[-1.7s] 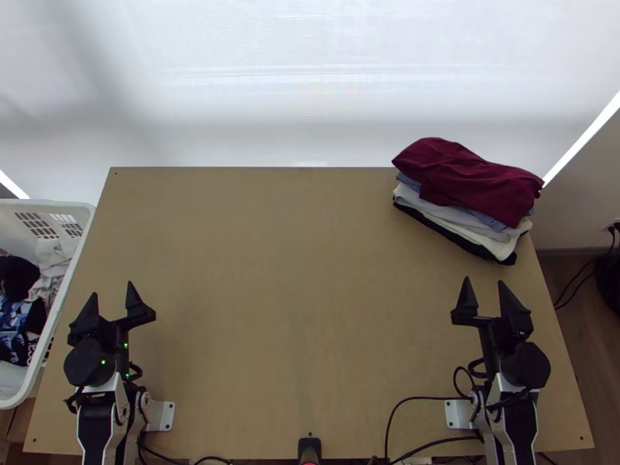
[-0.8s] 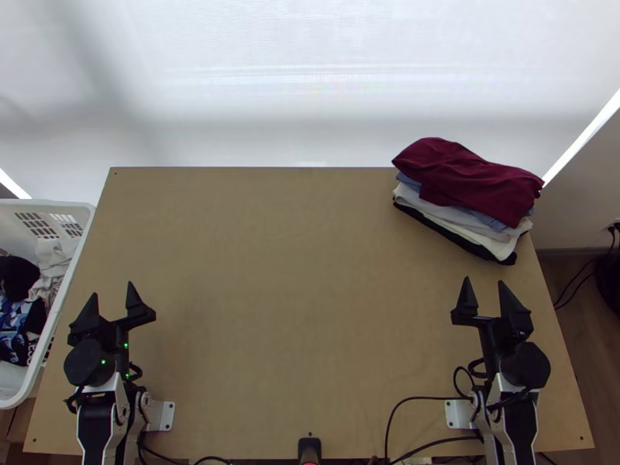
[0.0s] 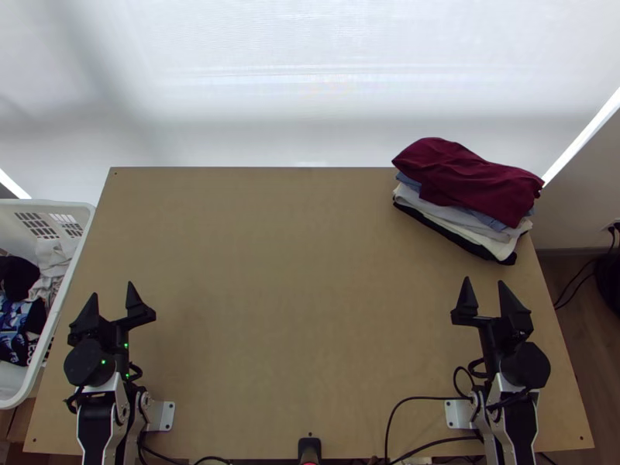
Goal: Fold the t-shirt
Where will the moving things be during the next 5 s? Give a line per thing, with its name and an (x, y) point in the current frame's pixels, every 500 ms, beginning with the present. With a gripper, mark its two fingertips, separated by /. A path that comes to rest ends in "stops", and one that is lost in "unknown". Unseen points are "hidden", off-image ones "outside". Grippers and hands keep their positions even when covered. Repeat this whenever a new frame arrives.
robot's left gripper: (115, 286)/(115, 286) (115, 286)/(115, 286) (115, 286)/(115, 286) (116, 286)/(116, 286) (68, 280)/(68, 280) outside outside outside outside outside outside

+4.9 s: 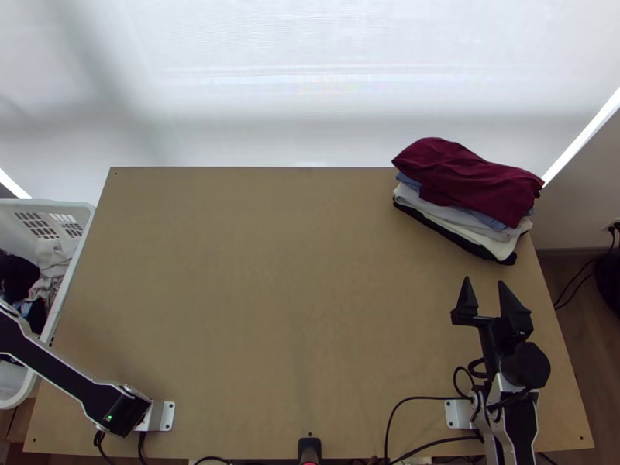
black t-shirt: hidden hidden hidden hidden (70, 238) (161, 215) (200, 238) (254, 256) (276, 264) (277, 266) (279, 268)
robot's left gripper: outside outside outside outside outside/(39, 71) (194, 182)/(239, 193) (275, 215)/(315, 235) (375, 251)/(382, 256) (393, 223)/(393, 223) (273, 204)/(273, 204) (241, 209)/(241, 209)

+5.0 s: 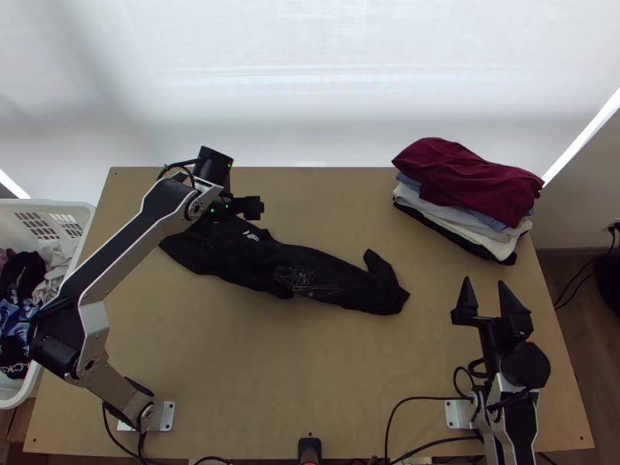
black t-shirt: (279, 268) (277, 266) (275, 265) (275, 264) (277, 265) (272, 254) (272, 248) (272, 248) (273, 254) (267, 265) (277, 280)
robot's left gripper: (241, 209)/(241, 209) (250, 254)/(250, 254) (251, 233)/(251, 233) (191, 206)/(191, 206) (166, 230)/(166, 230) (167, 161)/(167, 161) (213, 135)/(213, 135) (203, 109)/(203, 109) (324, 179)/(324, 179) (384, 290)/(384, 290) (376, 362)/(376, 362)

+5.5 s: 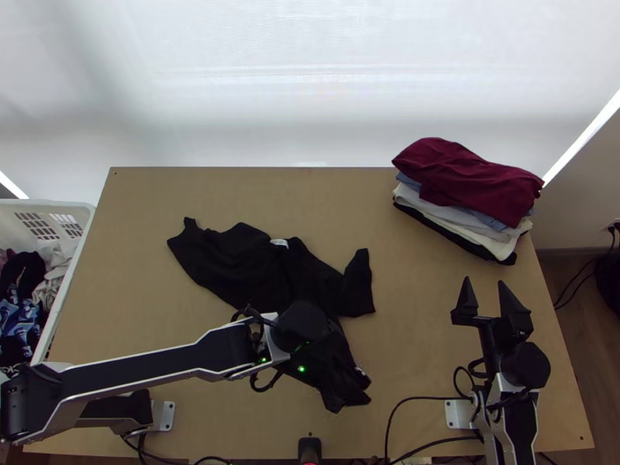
robot's left gripper: (367, 393)/(367, 393) (338, 304)/(338, 304) (251, 238)/(251, 238) (220, 223)/(220, 223) (196, 216)/(196, 216) (183, 216)/(183, 216) (170, 219)/(170, 219) (170, 219)/(170, 219) (170, 219)/(170, 219) (164, 217)/(164, 217) (164, 216)/(164, 216)
robot's right gripper: (484, 278)/(484, 278) (484, 278)/(484, 278) (484, 278)/(484, 278) (463, 279)/(463, 279) (438, 285)/(438, 285) (438, 265)/(438, 265) (368, 291)/(368, 291) (342, 326)/(342, 326) (328, 329)/(328, 329) (327, 318)/(327, 318) (327, 316)/(327, 316)

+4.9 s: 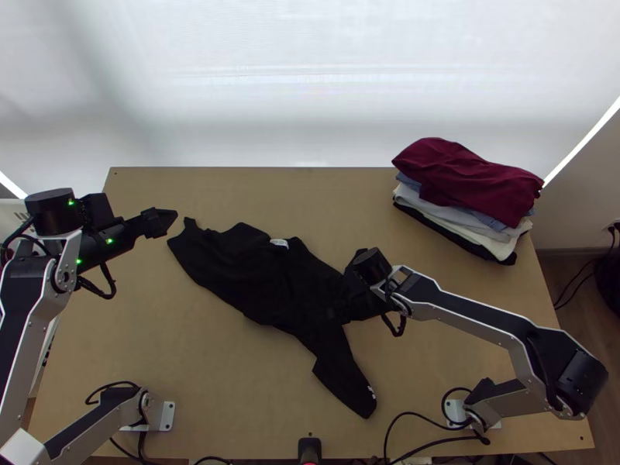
black t-shirt: (281, 298) (281, 297) (282, 296) (282, 295) (283, 294) (283, 294) (283, 294) (284, 290) (284, 275) (282, 248) (284, 244)
robot's left gripper: (164, 216)/(164, 216) (162, 215)/(162, 215) (161, 224)/(161, 224) (164, 226)/(164, 226) (172, 232)/(172, 232) (209, 227)/(209, 227) (219, 231)/(219, 231) (225, 238)/(225, 238) (195, 198)/(195, 198) (122, 146)/(122, 146) (99, 165)/(99, 165)
robot's right gripper: (327, 316)/(327, 316) (324, 325)/(324, 325) (321, 310)/(321, 310) (327, 307)/(327, 307) (340, 289)/(340, 289) (342, 289)/(342, 289) (346, 288)/(346, 288) (352, 281)/(352, 281) (368, 259)/(368, 259) (392, 240)/(392, 240) (422, 232)/(422, 232)

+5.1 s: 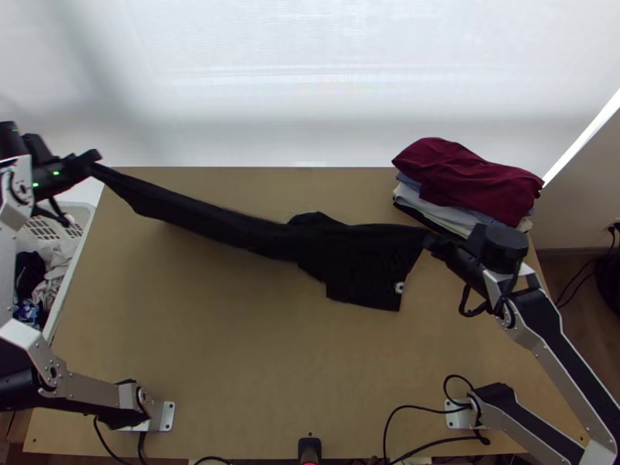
black t-shirt: (285, 244) (273, 244) (275, 238) (281, 234) (283, 233) (283, 233) (283, 233) (283, 233) (283, 229) (281, 210) (275, 193)
robot's left gripper: (86, 164)/(86, 164) (128, 183)/(128, 183) (167, 133)/(167, 133) (221, 147)/(221, 147) (178, 135)/(178, 135) (171, 180)/(171, 180) (177, 205)/(177, 205) (180, 210)/(180, 210) (171, 194)/(171, 194) (99, 147)/(99, 147) outside/(32, 92)
robot's right gripper: (431, 230)/(431, 230) (420, 240)/(420, 240) (418, 244)/(418, 244) (418, 246)/(418, 246) (415, 247)/(415, 247) (411, 249)/(411, 249) (410, 249)/(410, 249) (410, 249)/(410, 249) (424, 230)/(424, 230) (453, 198)/(453, 198) (495, 146)/(495, 146)

